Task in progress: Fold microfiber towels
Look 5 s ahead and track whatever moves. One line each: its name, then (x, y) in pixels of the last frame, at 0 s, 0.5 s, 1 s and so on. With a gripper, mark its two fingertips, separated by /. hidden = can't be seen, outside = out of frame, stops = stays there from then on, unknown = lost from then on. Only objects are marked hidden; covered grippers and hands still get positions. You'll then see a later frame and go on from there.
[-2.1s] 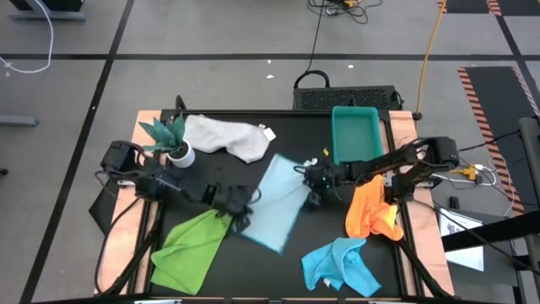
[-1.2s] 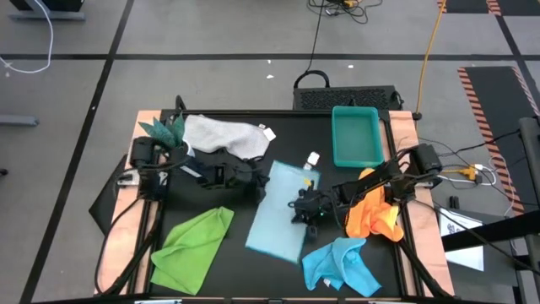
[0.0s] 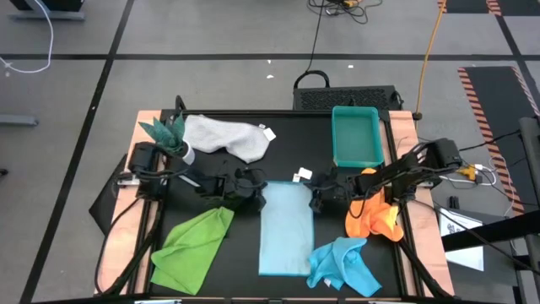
light blue microfiber towel: (287, 229) (288, 227) (288, 225) (289, 224) (289, 223) (283, 216) (274, 207) stops
left gripper: (267, 183)/(266, 187) (269, 181)/(267, 186) (270, 179)/(268, 184) (271, 178)/(269, 182) (271, 177)/(270, 181) (266, 178)/(264, 182) (257, 184)/(256, 188) (256, 209)/(255, 212) (255, 239)/(254, 242) (250, 247)/(249, 251) (249, 246)/(247, 252)
right gripper: (303, 182)/(305, 186) (304, 179)/(306, 183) (304, 176)/(307, 180) (305, 177)/(307, 181) (305, 179)/(307, 182) (300, 196)/(301, 199) (289, 219)/(291, 222) (280, 227)/(282, 230) (282, 224)/(285, 226) stops

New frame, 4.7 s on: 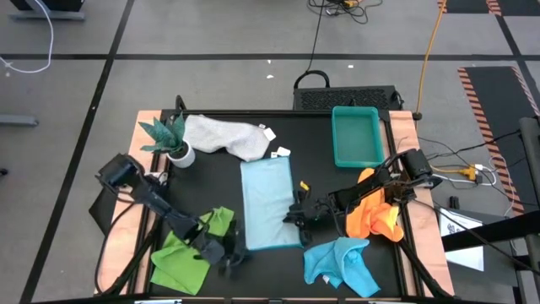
left gripper: (247, 248)/(246, 253) (251, 244)/(247, 251) (252, 244)/(249, 251) (252, 245)/(249, 251) (252, 242)/(249, 250) (254, 240)/(250, 250) (255, 247)/(251, 254) (252, 244)/(249, 258) (253, 241)/(249, 253) (251, 238)/(249, 245) (247, 244)/(246, 253)
right gripper: (282, 220)/(284, 223) (279, 220)/(282, 223) (280, 221)/(282, 223) (282, 222)/(284, 225) (285, 223)/(286, 226) (285, 223)/(287, 226) (287, 225)/(289, 233) (295, 231)/(301, 243) (295, 231)/(300, 243) (294, 239)/(298, 246) (293, 239)/(296, 243)

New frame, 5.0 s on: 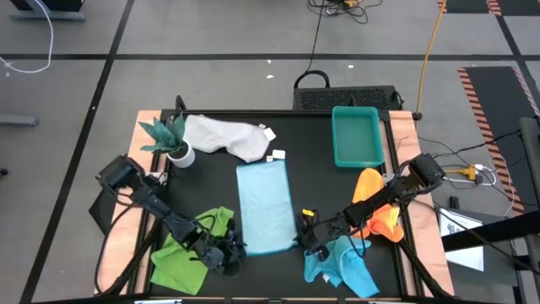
light blue microfiber towel: (267, 209) (266, 208) (266, 205) (266, 201) (266, 200) (266, 199) (266, 199) (267, 200) (267, 201) (272, 216) (275, 221)
left gripper: (247, 244)/(246, 253) (253, 244)/(246, 255) (254, 237)/(249, 250) (255, 231)/(252, 246) (254, 228)/(255, 242) (252, 227)/(257, 240) (248, 224)/(255, 234) (250, 225)/(254, 234) (246, 240)/(247, 243) (246, 230)/(247, 234) (247, 210)/(248, 214)
right gripper: (293, 239)/(296, 243) (289, 236)/(292, 239) (288, 228)/(291, 231) (287, 219)/(291, 223) (288, 216)/(291, 220) (289, 216)/(292, 220) (291, 218)/(294, 221) (294, 227)/(296, 230) (298, 230)/(300, 233) (301, 229)/(302, 233) (302, 215)/(303, 219)

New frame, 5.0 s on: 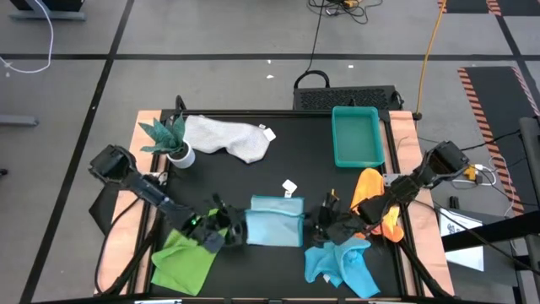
left gripper: (247, 210)/(248, 214) (251, 205)/(251, 209) (247, 235)/(247, 238) (252, 207)/(252, 210) (252, 207)/(252, 210) (249, 236)/(249, 239) (250, 199)/(250, 203) (251, 199)/(251, 202) (253, 199)/(253, 202) (255, 198)/(255, 202) (255, 195)/(255, 202)
right gripper: (302, 215)/(303, 219) (301, 209)/(302, 213) (303, 247)/(305, 251) (301, 211)/(302, 215) (301, 209)/(303, 212) (306, 240)/(308, 243) (302, 201)/(303, 204) stops

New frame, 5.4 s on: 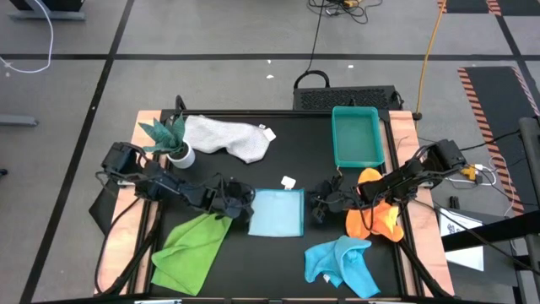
left gripper: (254, 193)/(254, 210) (261, 197)/(256, 211) (260, 199)/(256, 209) (259, 202)/(257, 207) (260, 203)/(258, 207) (260, 199)/(258, 202) (260, 198)/(258, 202) (260, 204)/(259, 208) (263, 203)/(261, 207) (264, 206)/(262, 209) (261, 221)/(258, 224)
right gripper: (305, 191)/(306, 203) (297, 204)/(299, 208) (297, 204)/(299, 207) (297, 204)/(299, 207) (295, 206)/(297, 209) (297, 224)/(299, 226) (297, 222)/(300, 224) (293, 194)/(295, 196) (288, 201)/(290, 203) (284, 208)/(286, 210) (286, 215)/(288, 218)

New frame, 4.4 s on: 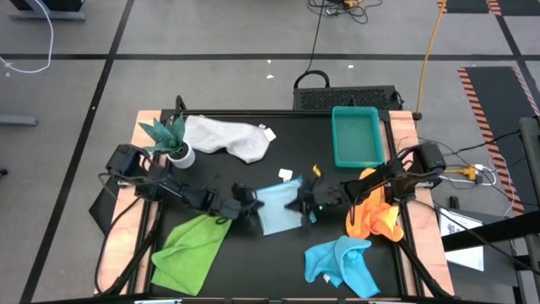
light blue microfiber towel: (283, 207) (280, 213) (276, 219) (273, 223) (267, 211) (265, 209) (268, 208) stops
left gripper: (265, 203)/(262, 206) (261, 218)/(259, 221) (258, 234)/(256, 237) (258, 230)/(256, 232) (249, 218)/(247, 221) (254, 212)/(253, 215) (257, 208)/(255, 212) (259, 205)/(257, 208) stops
right gripper: (283, 206)/(286, 209) (285, 214)/(288, 216) (287, 222)/(290, 224) (290, 229)/(293, 232) (293, 194)/(295, 199) (285, 213)/(287, 216) (285, 221)/(288, 224) (279, 227)/(283, 233) (270, 225)/(272, 237) (269, 230)/(273, 242) (269, 231)/(274, 243)

